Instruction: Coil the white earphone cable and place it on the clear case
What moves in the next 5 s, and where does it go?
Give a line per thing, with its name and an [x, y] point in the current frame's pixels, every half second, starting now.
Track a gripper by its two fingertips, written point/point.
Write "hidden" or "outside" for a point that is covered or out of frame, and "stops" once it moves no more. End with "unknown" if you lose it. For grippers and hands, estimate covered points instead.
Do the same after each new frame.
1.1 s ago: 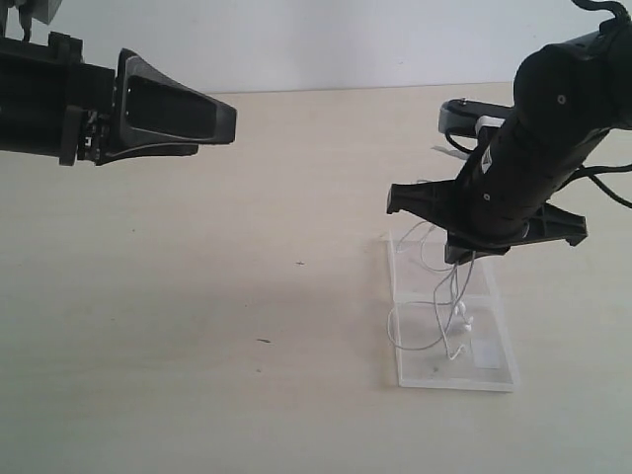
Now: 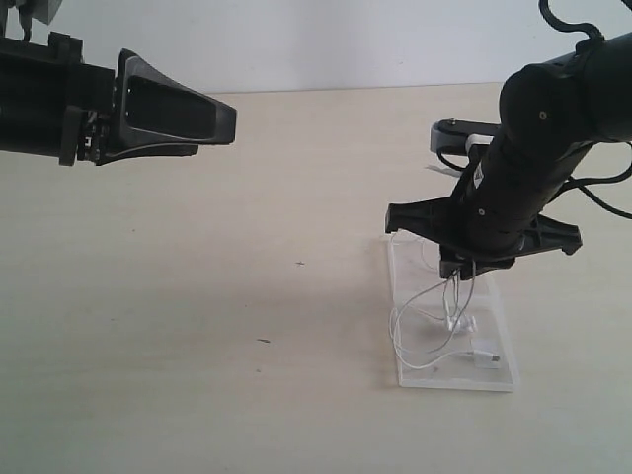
robot's left gripper: [206, 138]/[242, 128] [206, 138]/[242, 128] [206, 138]/[242, 128] [206, 141]/[241, 137] [214, 160]/[214, 160] [13, 104]/[14, 105] outside outside outside outside outside
robot's right gripper: [439, 273]/[458, 275] [428, 276]/[483, 281] [403, 296]/[472, 296] [437, 289]/[512, 271] [547, 153]/[551, 153] outside outside outside outside outside outside

